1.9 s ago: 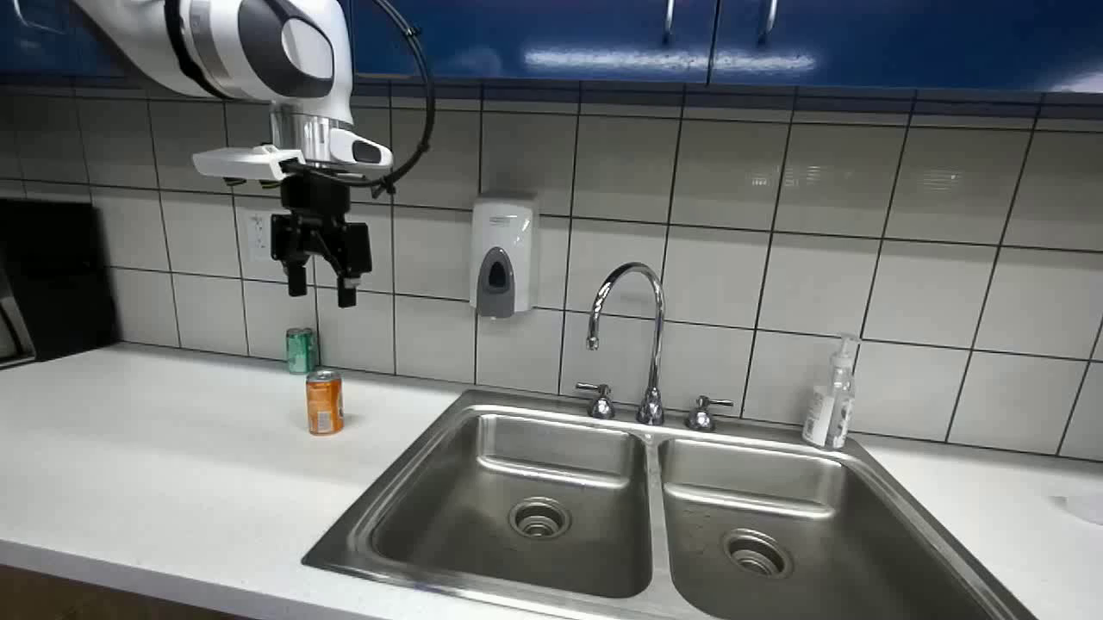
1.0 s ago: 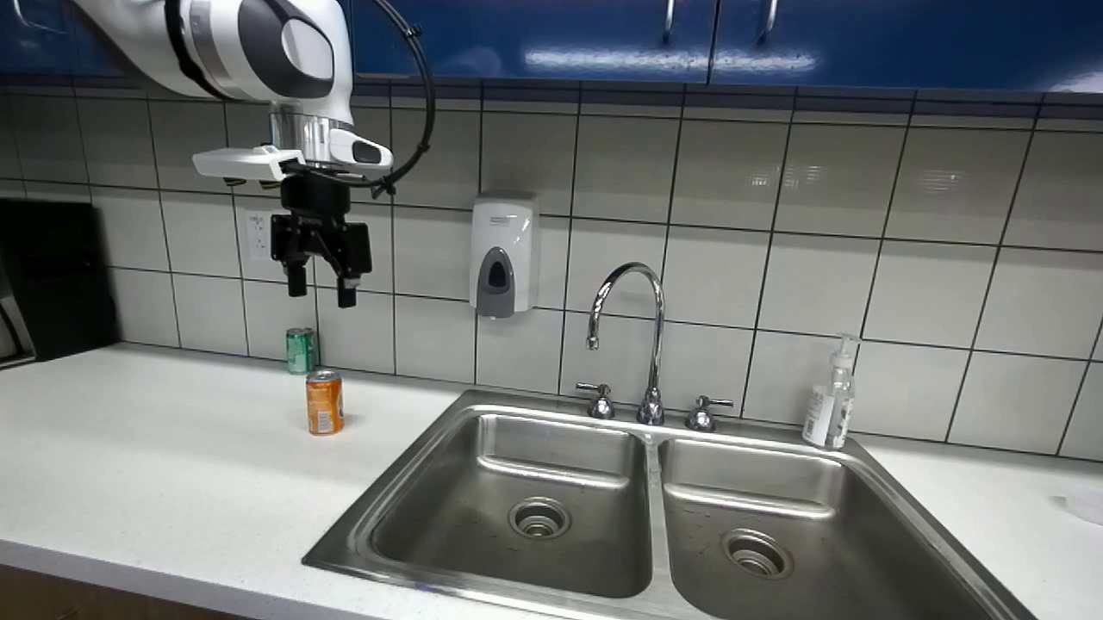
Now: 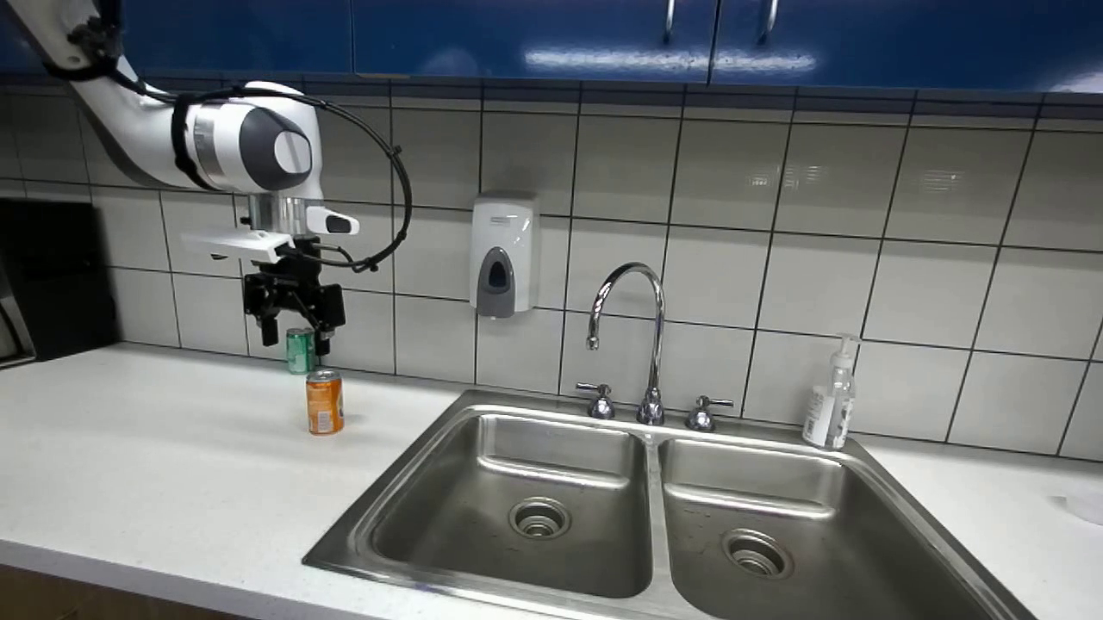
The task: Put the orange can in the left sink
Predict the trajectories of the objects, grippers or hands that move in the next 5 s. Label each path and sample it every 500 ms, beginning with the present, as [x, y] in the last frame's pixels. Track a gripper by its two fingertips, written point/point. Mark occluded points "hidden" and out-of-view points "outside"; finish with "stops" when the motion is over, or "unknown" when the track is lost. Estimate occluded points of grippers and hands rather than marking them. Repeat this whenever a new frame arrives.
orange can: [324, 403] [324, 403] [324, 403] [324, 403] [324, 403] [329, 391] [334, 378] [345, 371] [381, 385] [417, 398] [439, 421]
gripper: [322, 354]/[272, 346] [328, 371]/[278, 365] [339, 385]/[290, 380] [341, 398]/[292, 393] [341, 403]/[293, 399] [334, 408]/[301, 405] [339, 393]/[307, 390] [359, 377]/[327, 374] [397, 389]/[366, 386] [435, 401]/[402, 396] [461, 422]/[427, 417]

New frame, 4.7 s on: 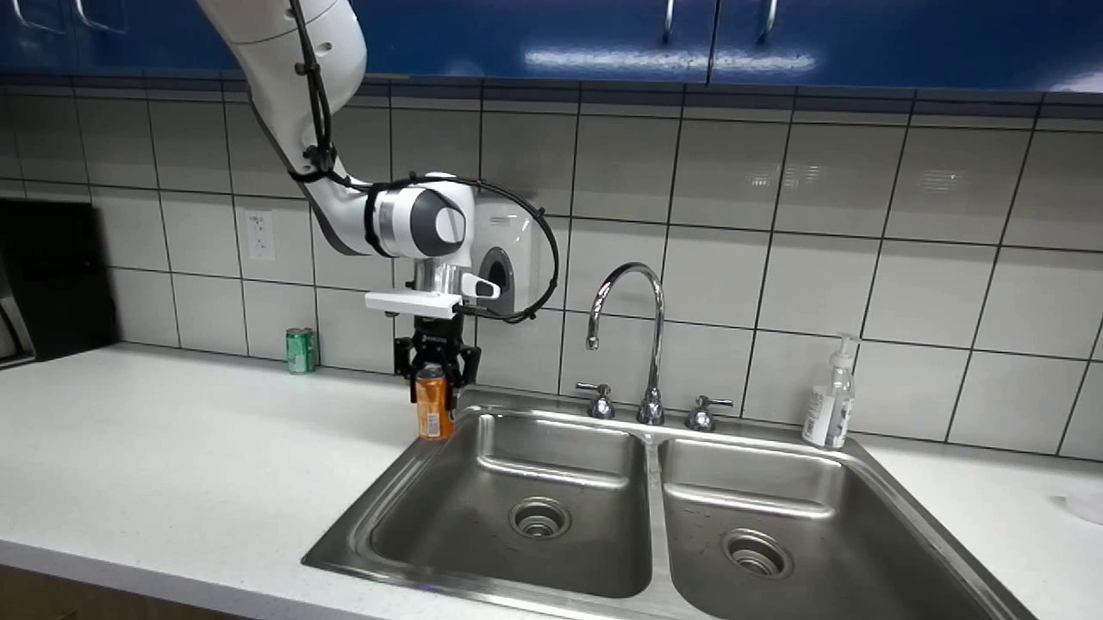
orange can: [434, 405] [443, 435] [452, 465] [459, 494] [465, 518] [470, 542] [472, 553] stops
gripper: [450, 410]/[417, 405] [465, 434]/[430, 428] [471, 466]/[434, 459] [478, 504]/[441, 495] [486, 539]/[449, 529] [488, 570]/[450, 559] [489, 571]/[452, 559] [498, 573]/[444, 554] [505, 549]/[451, 533] [507, 504]/[453, 492] [493, 464]/[437, 459]

